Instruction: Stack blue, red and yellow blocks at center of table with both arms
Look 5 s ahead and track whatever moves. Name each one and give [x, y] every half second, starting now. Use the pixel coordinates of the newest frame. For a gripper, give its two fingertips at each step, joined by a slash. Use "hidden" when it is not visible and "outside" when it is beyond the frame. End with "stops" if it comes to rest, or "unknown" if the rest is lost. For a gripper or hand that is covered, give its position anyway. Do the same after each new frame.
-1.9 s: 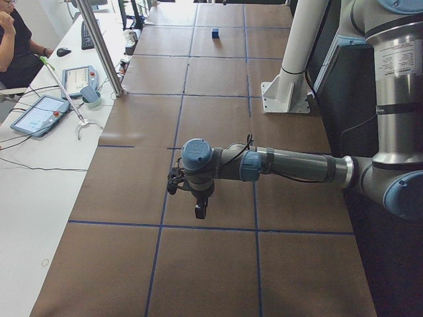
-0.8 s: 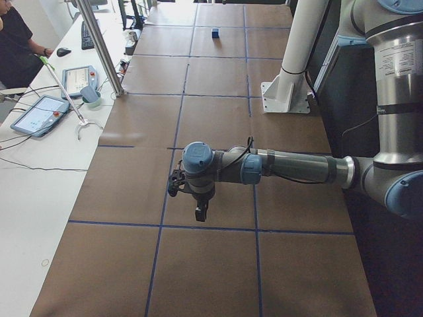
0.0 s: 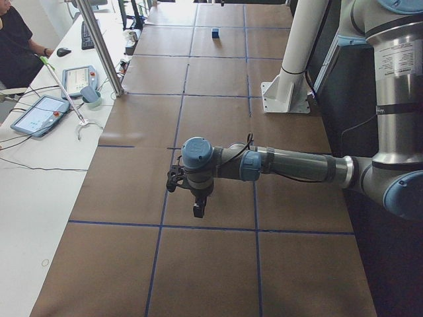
blue block: [215, 33] [215, 33] [215, 33] [215, 35] [212, 41] [210, 47] [207, 59] [205, 77] [204, 90] [204, 94] [204, 94]
robot's left gripper: [202, 214]/[207, 191] [202, 213]/[207, 190] [201, 213]/[207, 190] [201, 212]/[206, 190] [200, 211]/[206, 189] [200, 211]/[205, 188] [198, 211]/[204, 189] [198, 212]/[205, 190] [198, 211]/[205, 189] [198, 210]/[205, 188] [197, 187]/[203, 168]
robot's right gripper: [222, 7]/[218, 3] [216, 18]/[214, 13] [213, 29]/[212, 23] [213, 33]/[213, 27] [215, 35]/[215, 29] [214, 38]/[214, 34] [207, 62]/[208, 59] [202, 84]/[205, 80] [204, 94]/[206, 90] [206, 96]/[208, 88] [202, 68]/[203, 62]

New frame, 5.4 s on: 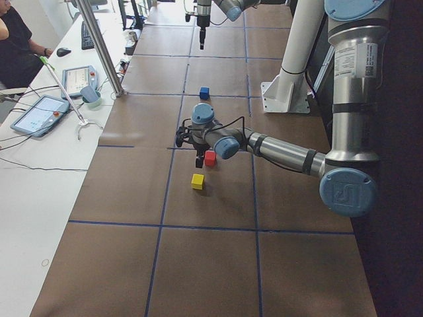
red block: [210, 158] [210, 158] [209, 157] [209, 156] [205, 126] [203, 108] [203, 97] [202, 85] stops
robot's left gripper: [201, 168]/[204, 151] [210, 160]/[212, 145] [213, 164]/[215, 150] [212, 160]/[214, 152] [203, 133]/[205, 125] [207, 100]/[209, 93] [205, 89]/[206, 83] [205, 88]/[206, 82] [204, 89]/[207, 81] [199, 86]/[202, 75] [188, 119]/[195, 106]
robot's right gripper: [202, 52]/[203, 47] [203, 51]/[203, 46] [202, 51]/[202, 45] [202, 50]/[203, 45] [203, 40]/[202, 34] [203, 30]/[202, 24] stops

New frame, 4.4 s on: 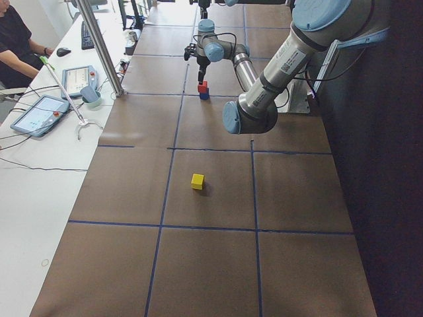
yellow block: [198, 182] [198, 182] [198, 182] [198, 182] [198, 182] [198, 182] [196, 170] [196, 152] [198, 122] [201, 91] [202, 79]
robot's left gripper: [201, 85]/[204, 75] [190, 107]/[196, 94] [186, 156]/[194, 141] [186, 178]/[190, 161] [185, 186]/[189, 169] [193, 188]/[197, 171] [200, 188]/[203, 177] [195, 151]/[197, 142] [206, 93]/[208, 85] [204, 83]/[205, 77] [203, 83]/[204, 77]

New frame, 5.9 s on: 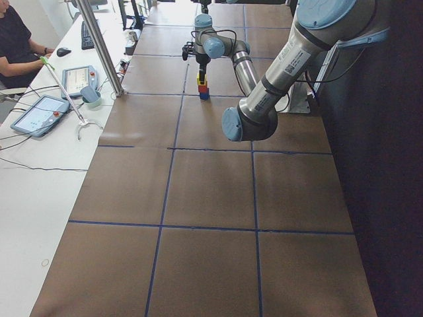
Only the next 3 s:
robot's left gripper: [202, 85]/[204, 73] [191, 115]/[197, 101] [183, 173]/[193, 155] [196, 210]/[203, 188] [199, 215]/[204, 192] [196, 221]/[201, 198] [192, 230]/[197, 206]
robot's right gripper: [205, 26]/[203, 20] [201, 14]/[199, 9] [206, 7]/[203, 2] [208, 5]/[206, 0] stops

